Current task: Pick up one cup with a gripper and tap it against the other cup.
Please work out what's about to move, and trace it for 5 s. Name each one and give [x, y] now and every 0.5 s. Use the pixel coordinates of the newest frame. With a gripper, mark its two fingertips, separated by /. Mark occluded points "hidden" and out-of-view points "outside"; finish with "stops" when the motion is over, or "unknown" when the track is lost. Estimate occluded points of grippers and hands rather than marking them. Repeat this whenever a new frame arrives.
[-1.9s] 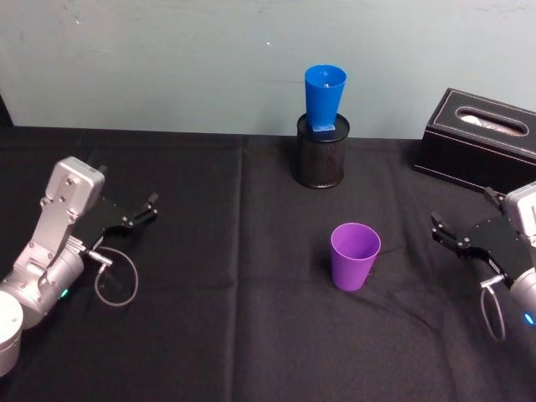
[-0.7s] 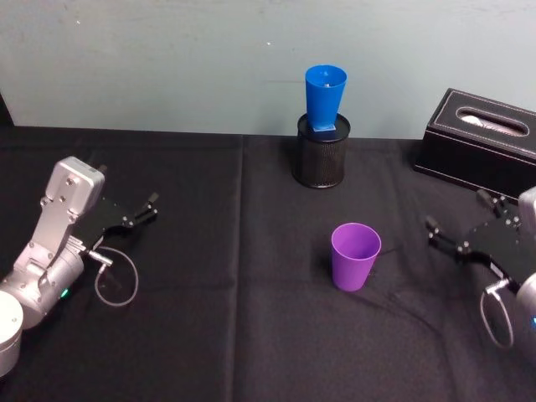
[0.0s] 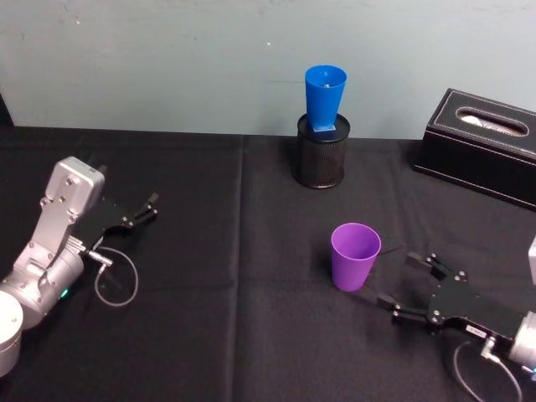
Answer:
purple cup: [354, 255] [354, 255] [354, 255] [354, 255] [355, 254] [356, 233] [357, 188] [357, 157] [356, 143] [355, 135] [355, 136]
robot's right gripper: [379, 300]/[407, 260] [354, 283]/[382, 247] [335, 267]/[363, 231] [330, 262]/[359, 227] [333, 258]/[355, 230] [333, 245]/[354, 218] [335, 183]/[357, 156] [333, 158]/[356, 131] [332, 143]/[355, 117] [331, 135]/[353, 108] [331, 136]/[353, 109]

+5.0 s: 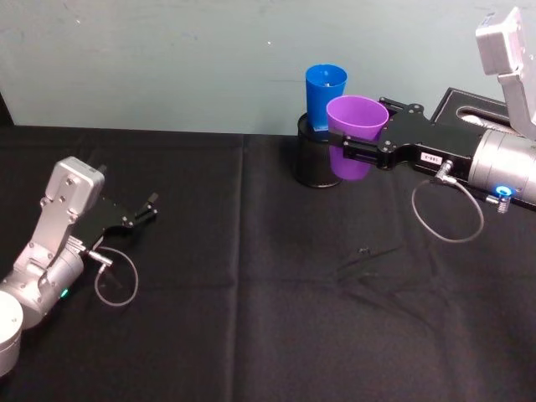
purple cup: [355, 136] [355, 137] [355, 137] [355, 137] [350, 140] [340, 124] [333, 102] [331, 93] [332, 87] [332, 82] [332, 79]
robot's right gripper: [331, 136]/[353, 109] [331, 136]/[354, 109] [331, 136]/[354, 109] [331, 136]/[354, 109] [328, 140]/[351, 112] [317, 124]/[341, 100] [311, 96]/[336, 75] [309, 89]/[334, 70] [310, 82]/[335, 63] [311, 80]/[336, 60] [311, 75]/[337, 56]

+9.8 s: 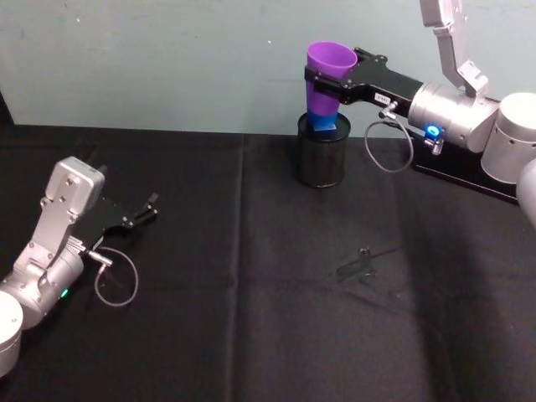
purple cup: [328, 76] [329, 81] [334, 85] [334, 102] [342, 144] [342, 178] [341, 208] [339, 239] stops
robot's right gripper: [307, 72]/[332, 54] [308, 77]/[332, 58] [312, 83]/[335, 62] [311, 99]/[333, 76] [320, 138]/[342, 111] [327, 198]/[348, 170] [319, 235]/[339, 206] [318, 242]/[337, 215] [317, 244]/[340, 212] [315, 240]/[341, 202] [341, 180]/[380, 154]

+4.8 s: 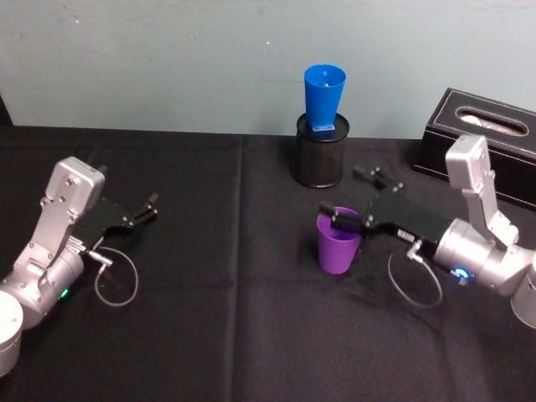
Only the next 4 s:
robot's right gripper: [320, 210]/[351, 175] [368, 172]/[413, 154] [370, 179]/[414, 162] stops

